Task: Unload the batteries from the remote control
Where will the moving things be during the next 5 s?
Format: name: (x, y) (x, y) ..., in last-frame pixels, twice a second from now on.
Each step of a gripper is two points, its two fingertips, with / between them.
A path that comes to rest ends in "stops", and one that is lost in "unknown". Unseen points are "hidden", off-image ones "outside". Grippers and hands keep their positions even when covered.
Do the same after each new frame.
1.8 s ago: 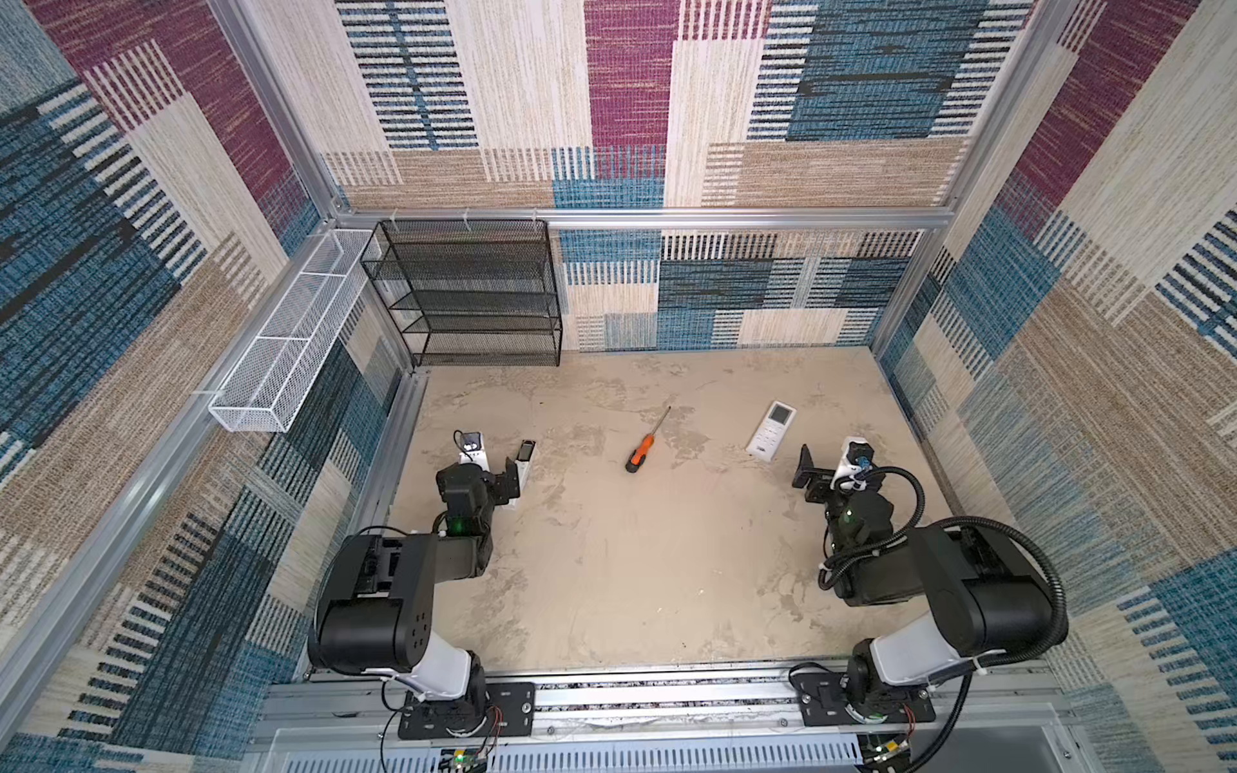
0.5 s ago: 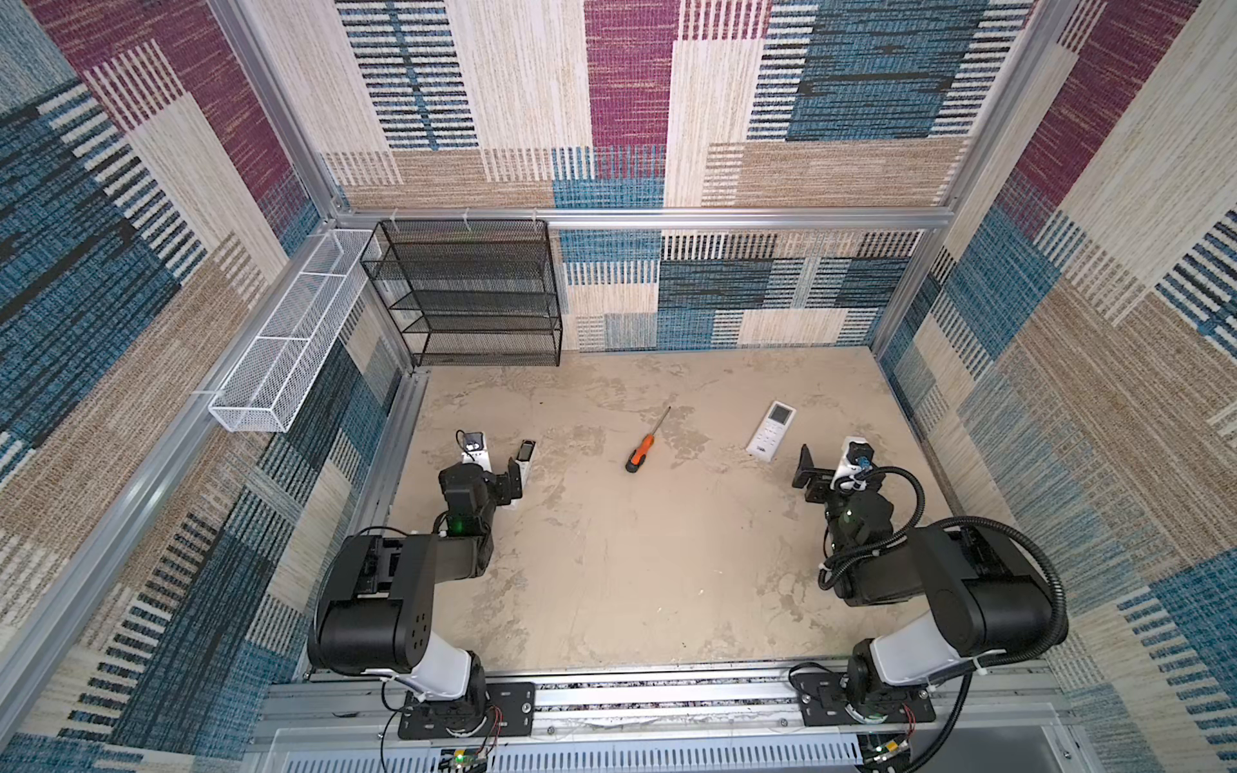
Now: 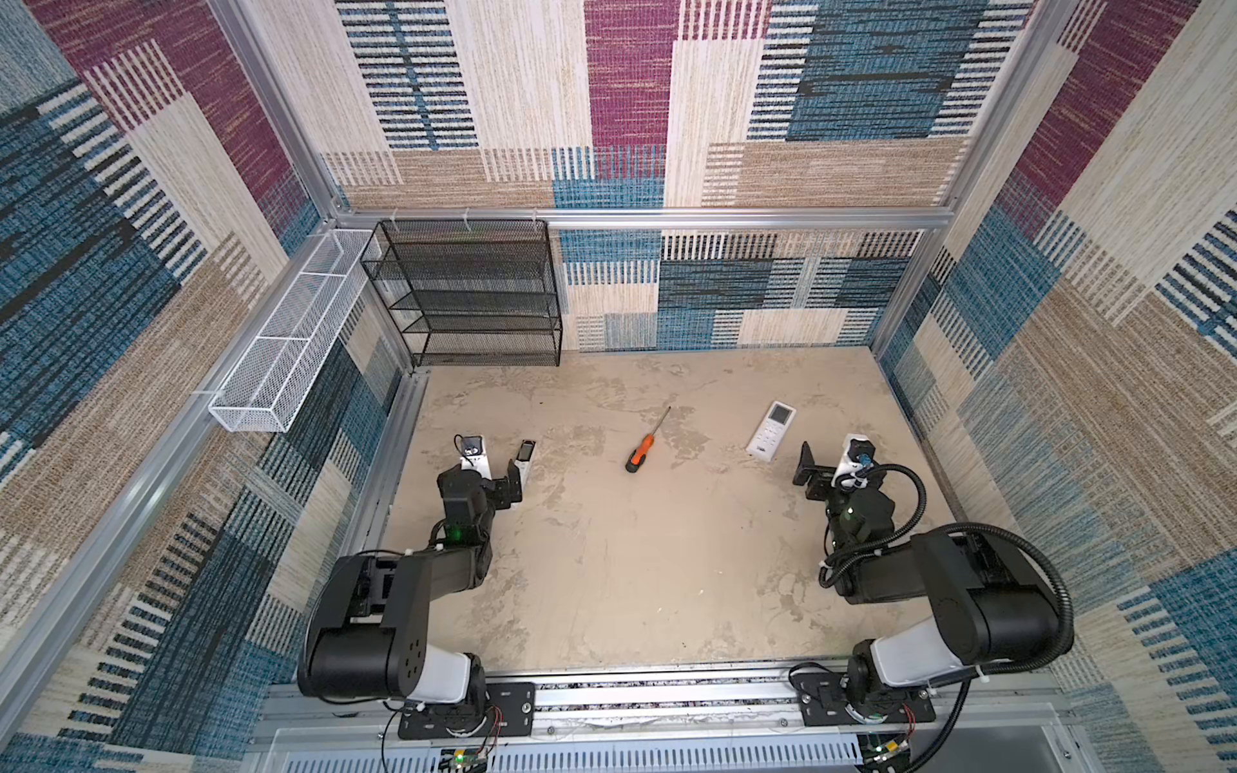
slim white remote control: (518, 473) (518, 473) (519, 474) (520, 476) (522, 477) (547, 482) (592, 488) (698, 496) (709, 491) stops
robot's left gripper: (462, 466)/(509, 462) (466, 435)/(509, 431) (492, 458)/(532, 454) (502, 481)/(535, 478) (513, 485)/(532, 481) (523, 492)/(535, 489) (591, 503)/(603, 502) (695, 509)/(706, 511) (705, 502)/(716, 503) stops
robot's right gripper: (806, 444)/(857, 450) (807, 394)/(856, 407) (747, 407)/(790, 417) (683, 413)/(723, 415) (667, 412)/(707, 413) (669, 414)/(706, 417) (690, 399)/(718, 403) (733, 417)/(735, 418) (714, 438)/(715, 438) (709, 441)/(710, 441) (706, 445)/(707, 445)

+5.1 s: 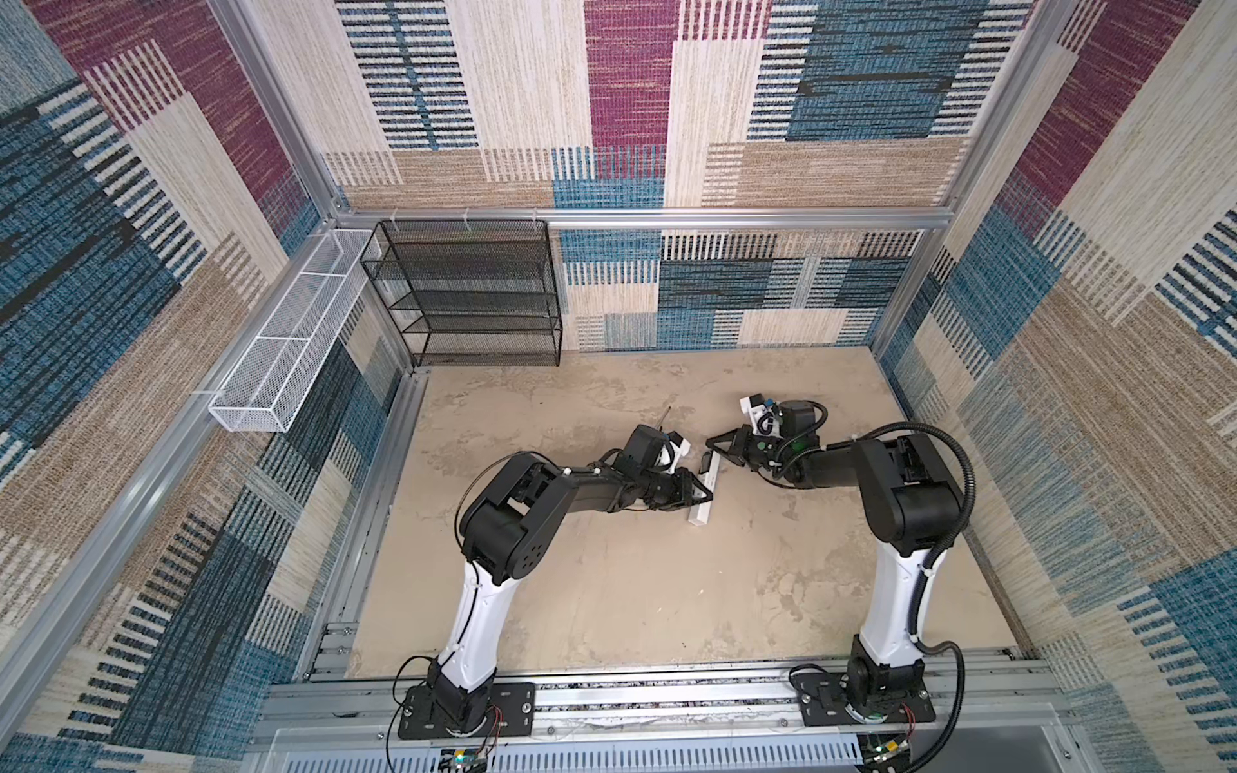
slim white remote control: (703, 485) (703, 472) (702, 470) (703, 470) (700, 477) (703, 473) (707, 481) (705, 489) (688, 464) (671, 440) (667, 406)
robot's left gripper: (702, 497)/(711, 495) (702, 484)/(711, 482) (700, 484)/(709, 481) (703, 481)/(711, 479) (701, 490)/(709, 487) (704, 485)/(712, 483) (706, 493)/(714, 490) (705, 500)/(713, 497) (701, 488)/(708, 485) (685, 476)/(692, 473) (670, 415)/(676, 414)
robot's right gripper: (706, 444)/(706, 444) (701, 432)/(701, 432) (706, 426)/(706, 427) (703, 436)/(704, 437) (703, 427)/(704, 427) (701, 435)/(702, 435) (701, 434)/(701, 435) (699, 442)/(699, 443) (699, 430)/(699, 430) (722, 371)/(730, 380) (717, 406)/(726, 400)

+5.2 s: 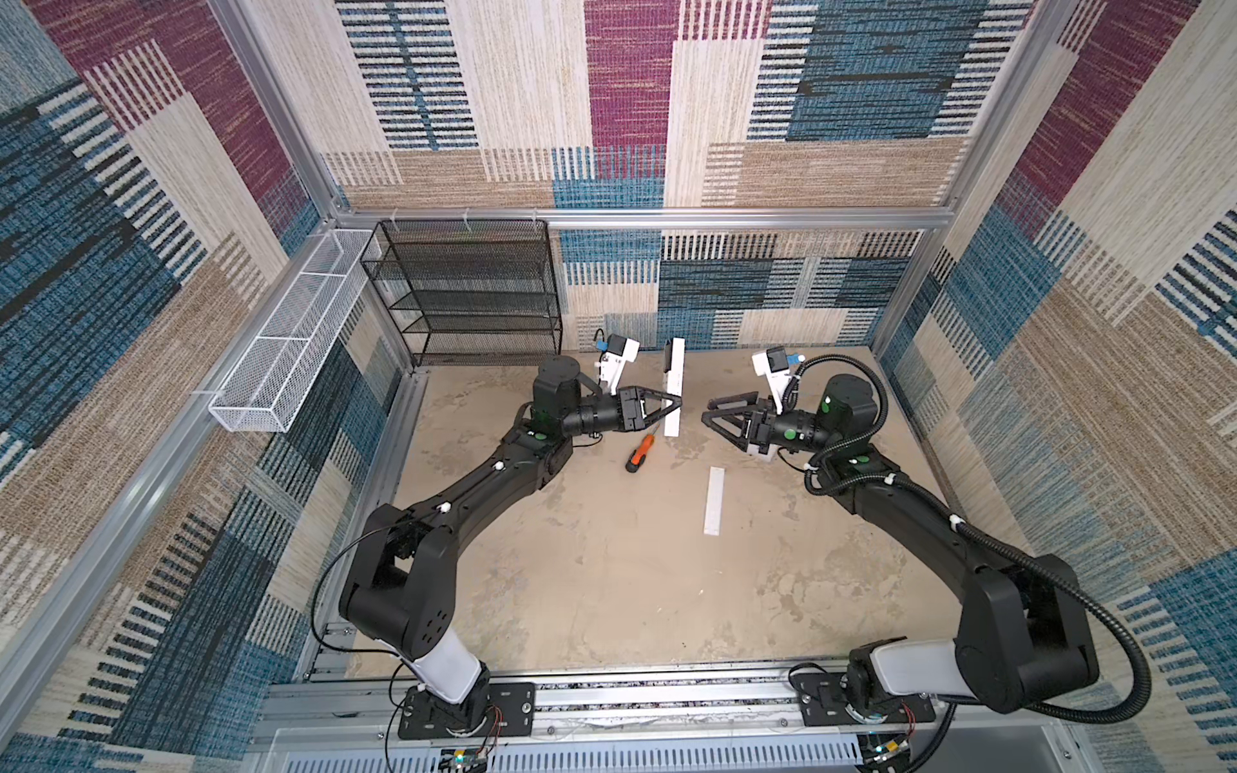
slim white remote control: (673, 386) (678, 377) (685, 373) (692, 369) (688, 423) (679, 470) (661, 484) stops
robot's left gripper: (675, 402)/(680, 401) (682, 394)/(686, 393) (688, 392)/(691, 393) (667, 403)/(685, 402) (591, 415)/(634, 417) (551, 452)/(600, 457) (555, 463)/(602, 469) (601, 474)/(639, 481) (616, 470)/(645, 476) (629, 460)/(645, 465) (622, 462)/(633, 465)
robot's right gripper: (703, 416)/(709, 405) (678, 423)/(675, 411) (676, 417)/(674, 415) (681, 407)/(680, 404) (690, 431)/(700, 433) (675, 501)/(687, 500) (656, 514)/(674, 510) (657, 490)/(681, 487) (685, 479)/(708, 479) (683, 467)/(705, 465) (684, 445)/(706, 435)

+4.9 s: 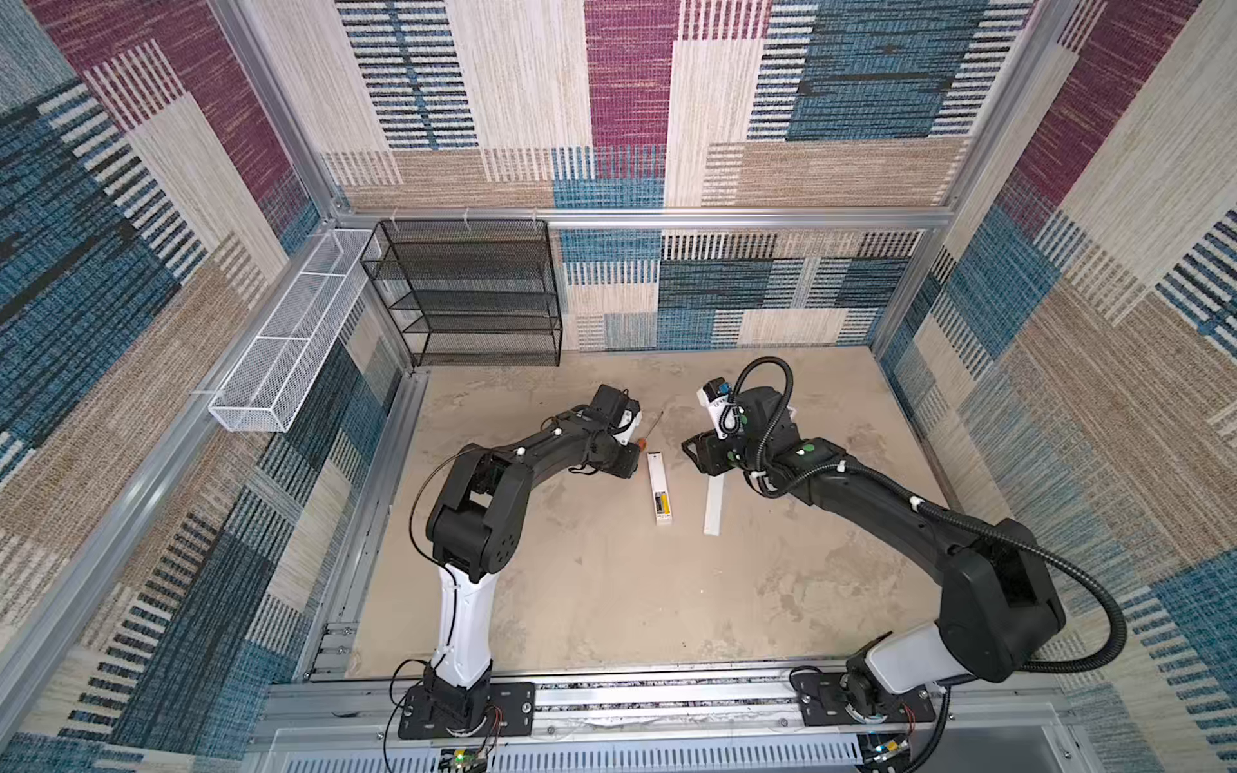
orange-handled screwdriver: (642, 443) (643, 446) (638, 466) (636, 473) (636, 473) (646, 463) (662, 431) (664, 407) (659, 411) (656, 410) (648, 420)
robot's left gripper: (624, 463)/(634, 466) (620, 465)/(631, 469) (619, 485)/(630, 486) (617, 491)/(628, 491) (623, 490)/(634, 489) (595, 451)/(633, 457) (571, 442)/(608, 458) (624, 452)/(642, 480) (647, 449)/(656, 470) (658, 464)/(658, 466) (635, 452)/(636, 454)
robot's right gripper: (683, 447)/(705, 438) (665, 466)/(683, 440) (642, 490)/(649, 457) (632, 483)/(634, 470) (622, 488)/(623, 474) (620, 469)/(626, 452) (645, 421)/(655, 409) (640, 415)/(640, 400) (641, 429)/(638, 414) (642, 427)/(640, 413) (651, 390)/(670, 376)

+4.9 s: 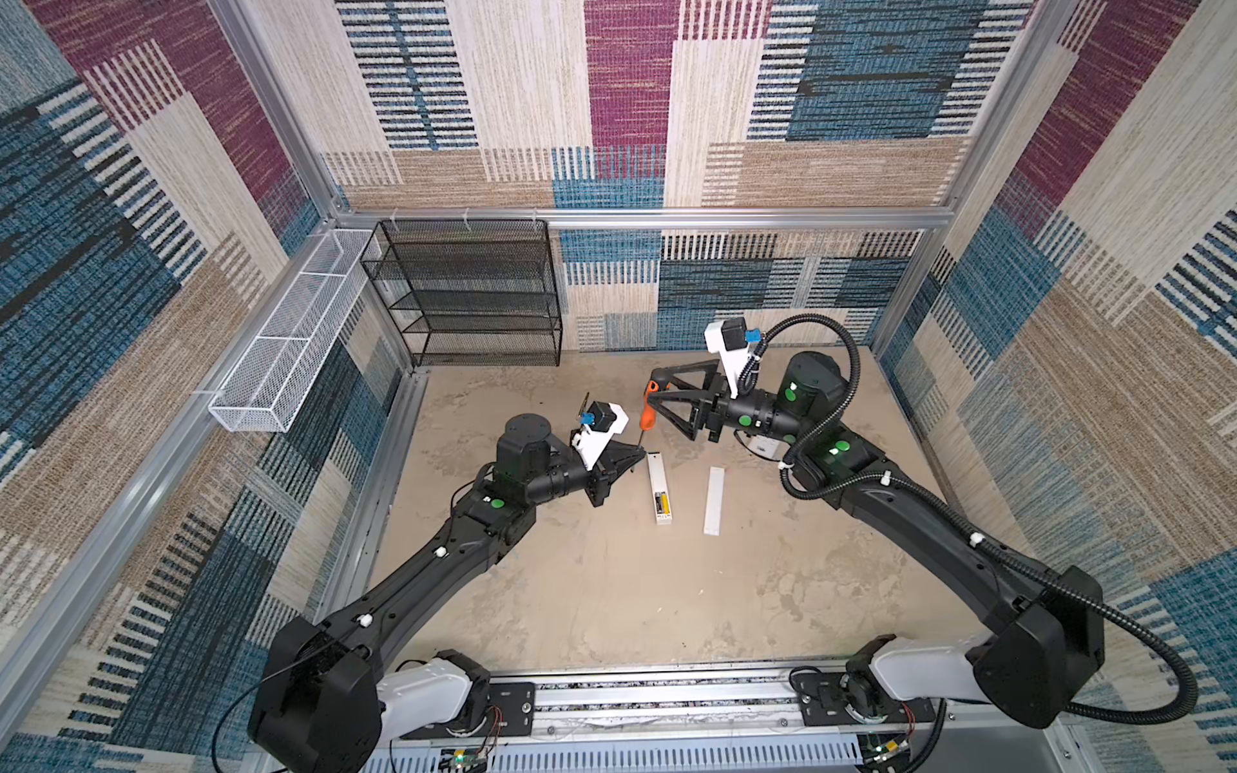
orange-handled screwdriver: (647, 417) (649, 427) (647, 431) (660, 445) (673, 459) (685, 473) (683, 472) (680, 470) (682, 471) stops
robot's left gripper: (642, 451)/(644, 453) (631, 459)/(633, 460) (627, 461)/(629, 462) (627, 463)/(628, 464) (599, 441)/(636, 480) (595, 476)/(634, 492) (631, 516)/(642, 514) (644, 520)/(649, 518) (655, 523)/(658, 522) stops
robot's right gripper: (649, 397)/(663, 374) (636, 398)/(658, 392) (633, 413)/(650, 409) (633, 409)/(640, 407) (646, 411)/(654, 409) (677, 442)/(688, 439) (674, 446)/(685, 442) (674, 441)/(684, 439) (674, 444)/(686, 443) (678, 446)/(689, 445) (690, 447)/(700, 449)

